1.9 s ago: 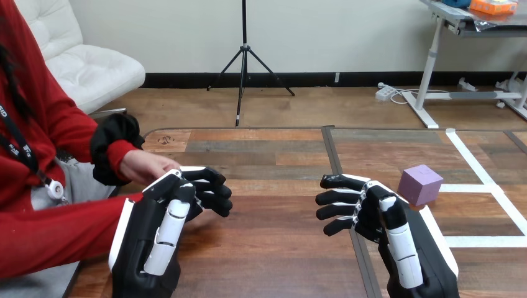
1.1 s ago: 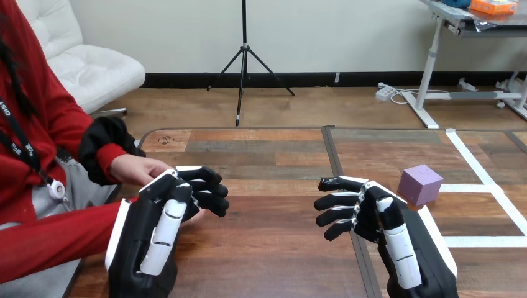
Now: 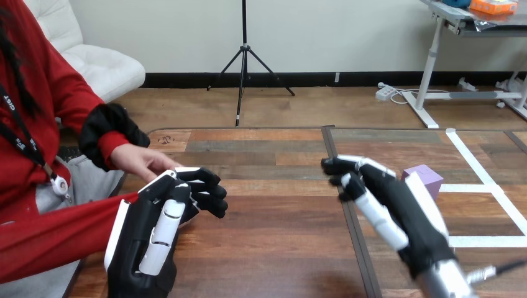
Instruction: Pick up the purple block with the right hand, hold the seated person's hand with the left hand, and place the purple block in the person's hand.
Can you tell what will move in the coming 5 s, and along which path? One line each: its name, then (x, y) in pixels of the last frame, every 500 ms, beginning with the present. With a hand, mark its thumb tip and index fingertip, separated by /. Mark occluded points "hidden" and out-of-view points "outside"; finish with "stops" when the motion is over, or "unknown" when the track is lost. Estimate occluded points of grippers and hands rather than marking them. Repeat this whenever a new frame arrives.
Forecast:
purple block: (420, 185) hidden (420, 185) (420, 185) (420, 185) (420, 185) (420, 185) (422, 187) (425, 191) stops
right robot hand: (343, 178)/(322, 164) (346, 157)/(337, 143) (348, 148)/(357, 123) (346, 158)/(370, 117) (347, 165)/(377, 122) (351, 172)/(380, 136) (358, 180)/(388, 153) (363, 179)/(395, 162) (365, 171)/(398, 163) (364, 166)/(397, 162) (362, 166)/(393, 162)
human hand on the left: (160, 181)/(184, 170) (152, 188)/(171, 179) (156, 171)/(182, 160) (185, 117)/(197, 111) (195, 98)/(204, 99) (189, 115)/(191, 121) (182, 126)/(179, 133) (184, 125)/(180, 133) (189, 125)/(184, 133) stops
human hand on the right: (189, 198)/(197, 207) (186, 198)/(195, 207) (181, 205)/(189, 216) (210, 213)/(216, 222) (231, 215)/(233, 225) (236, 214)/(236, 224) stops

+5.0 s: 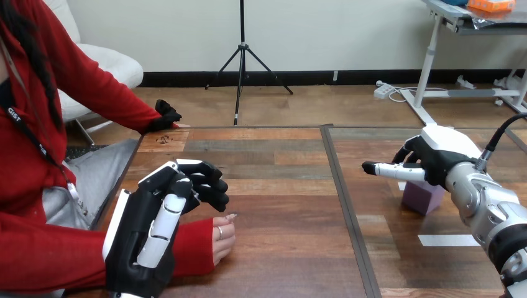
right robot hand: (362, 166)/(393, 162) (364, 150)/(391, 146) (366, 133)/(388, 130) (367, 117)/(386, 114) (376, 110)/(399, 103) (383, 135)/(415, 115) (387, 165)/(424, 131) (392, 179)/(432, 138) (394, 185)/(434, 144) (396, 193)/(433, 153) (396, 204)/(428, 164)

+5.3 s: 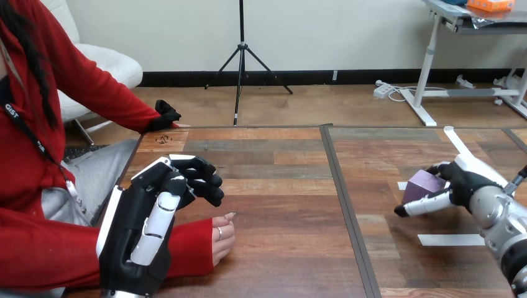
purple block: (424, 192) (421, 195) (418, 198) (416, 201) (413, 204) (412, 206) (411, 207) (408, 207) (405, 205) (401, 196) (400, 195)
left robot hand: (179, 179)/(215, 170) (179, 179)/(215, 170) (179, 178)/(215, 170) (178, 178)/(214, 170) (178, 177)/(214, 170) (177, 176)/(213, 169) (177, 175)/(211, 169) (216, 198)/(227, 180) (228, 240)/(214, 188) (213, 245)/(184, 181) (211, 243)/(181, 182)
right robot hand: (395, 211)/(425, 171) (394, 215)/(422, 175) (393, 217)/(418, 178) (392, 217)/(413, 181) (391, 218)/(409, 183) (389, 219)/(407, 184) (387, 219)/(405, 185) (384, 220)/(401, 185) (381, 216)/(398, 182) (378, 209)/(395, 174) (377, 207)/(394, 173)

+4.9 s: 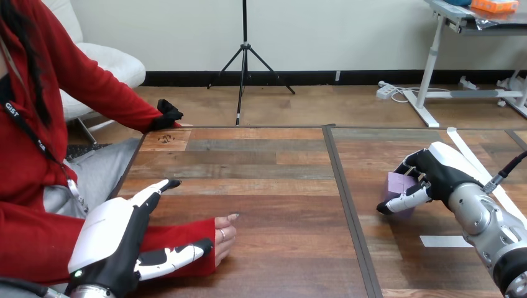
left robot hand: (211, 243)/(180, 182) (209, 244)/(181, 182) (204, 251)/(178, 188) (201, 263)/(179, 199) (198, 271)/(183, 206) (196, 275)/(187, 210) (195, 269)/(194, 201) (193, 262)/(201, 194) (190, 258)/(207, 193) (189, 257)/(211, 198) (189, 257)/(210, 204)
human hand on the right: (239, 215)/(236, 228) (242, 217)/(238, 230) (248, 223)/(241, 234) (253, 227)/(243, 238) (252, 228)/(243, 239) (254, 230)/(245, 240) (259, 233)/(249, 241) (265, 238)/(254, 245) (269, 243)/(259, 249) stops

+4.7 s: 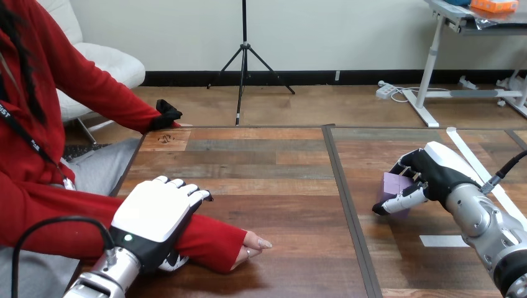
purple block: (397, 195) (397, 195) (397, 195) (396, 194) (395, 192) (395, 192) (395, 189) (394, 186) (390, 183) (386, 180) (378, 175)
left robot hand: (189, 257)/(212, 199) (189, 256)/(209, 207) (189, 256)/(206, 214) (189, 255)/(200, 218) (189, 255)/(198, 218) (189, 254)/(198, 218) (190, 251)/(198, 211) (196, 242)/(201, 199) (202, 226)/(205, 180) (208, 210)/(210, 164) (211, 207)/(214, 160)
right robot hand: (373, 208)/(389, 174) (373, 208)/(389, 174) (373, 208)/(389, 173) (372, 206)/(388, 171) (372, 205)/(389, 170) (372, 204)/(390, 169) (372, 201)/(389, 166) (371, 199)/(387, 164) (366, 196)/(383, 161) (362, 192)/(379, 157) (355, 187)/(372, 152)
human hand on the right: (272, 246)/(261, 251) (272, 244)/(261, 250) (272, 242)/(262, 249) (271, 238)/(261, 245) (270, 237)/(261, 244) (269, 236)/(260, 244) (269, 225)/(261, 236) (274, 213)/(266, 226) (279, 191)/(272, 204) (284, 171)/(278, 184) (287, 167)/(282, 180)

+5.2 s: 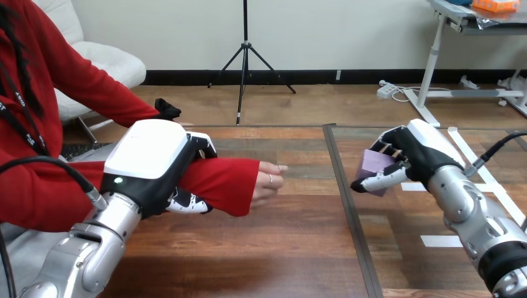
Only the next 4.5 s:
purple block: (375, 173) (366, 169) (350, 157) (331, 144) (311, 137) (303, 137) stops
left robot hand: (212, 207)/(215, 161) (212, 210)/(217, 163) (222, 209)/(225, 160) (232, 205)/(233, 156) (241, 192)/(239, 141) (244, 185)/(245, 132) (246, 182)/(247, 129) (245, 182)/(246, 128) (245, 183)/(247, 130) (248, 186)/(249, 132)
right robot hand: (352, 185)/(369, 151) (343, 181)/(361, 147) (327, 171)/(345, 134) (309, 160)/(325, 120) (292, 153)/(302, 112) (288, 154)/(289, 114) (289, 154)/(288, 115) (289, 155)/(288, 116) stops
human hand on the right: (287, 168)/(283, 181) (290, 165)/(300, 190) (299, 155)/(319, 205) (310, 141)/(333, 210) (307, 116)/(340, 194) (309, 112)/(340, 191) (311, 116)/(340, 193) stops

